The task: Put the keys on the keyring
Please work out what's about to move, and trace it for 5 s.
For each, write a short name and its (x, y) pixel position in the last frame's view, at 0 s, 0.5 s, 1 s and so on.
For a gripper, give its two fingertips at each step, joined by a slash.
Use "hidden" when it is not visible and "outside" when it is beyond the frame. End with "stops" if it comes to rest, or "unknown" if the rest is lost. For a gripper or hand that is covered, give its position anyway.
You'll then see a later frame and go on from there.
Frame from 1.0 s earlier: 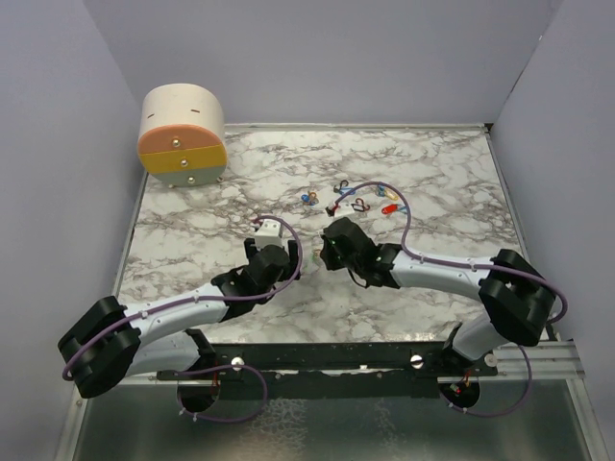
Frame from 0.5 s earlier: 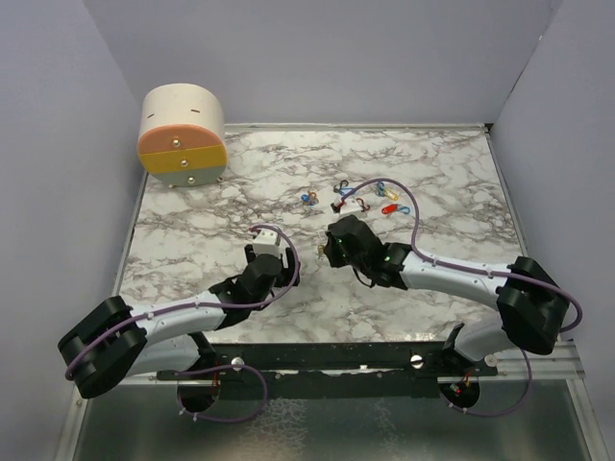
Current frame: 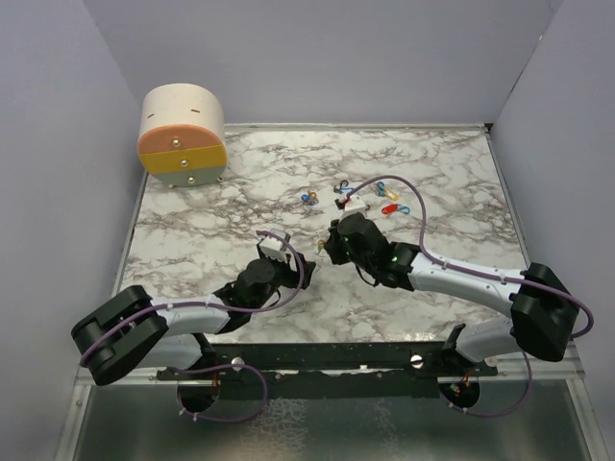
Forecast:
green-tagged key: (319, 249) (320, 246) (321, 245) (323, 247) (324, 248) (322, 247) (317, 245) (316, 242) (321, 244) (318, 241) (312, 237)
orange carabiner keyring: (322, 243) (323, 241) (325, 240) (327, 241) (328, 243) (329, 242) (329, 239) (330, 238) (333, 237) (327, 235) (319, 234)
robot's left gripper: (292, 255)/(315, 262) (305, 249)/(323, 258) (310, 245)/(326, 253) (314, 246)/(329, 253) (314, 243)/(329, 251) (321, 243)/(327, 246) (324, 241)/(324, 241) (320, 244)/(320, 244) (317, 248)/(317, 248) (315, 244)/(315, 244) (312, 240)/(313, 240)
robot's right gripper: (326, 245)/(327, 244) (326, 242)/(328, 242) (328, 243)/(330, 243) (330, 244)/(331, 243) (331, 245)/(332, 245) (332, 245)/(333, 245) (332, 243)/(333, 242) (333, 241)/(335, 241) (336, 242)/(338, 242) (333, 245)/(350, 242) (343, 247)/(363, 243)

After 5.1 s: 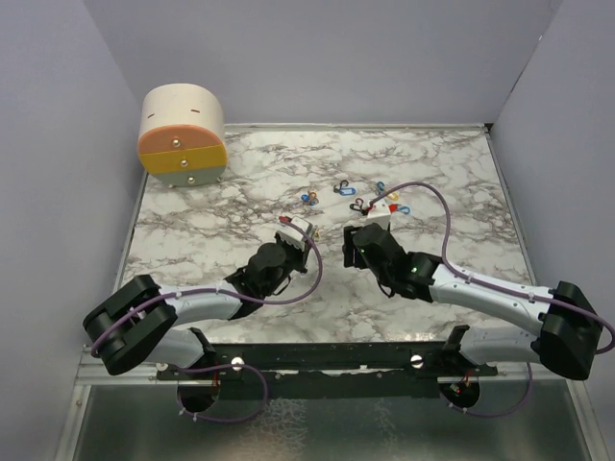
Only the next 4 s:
green-tagged key: (311, 236) hidden hidden hidden (310, 220) stops
robot's left gripper: (312, 240)/(313, 240) (318, 232)/(318, 232) (316, 231)/(317, 231) (311, 226)/(323, 230) (274, 210)/(307, 214) (253, 230)/(286, 231) (252, 231)/(284, 231) stops
robot's right gripper: (344, 246)/(365, 243) (348, 249)/(377, 245) (356, 248)/(385, 245) (356, 249)/(385, 246) (358, 250)/(388, 248) (365, 250)/(395, 250) (366, 240)/(397, 249) (383, 243)/(414, 257) (396, 244)/(426, 260)

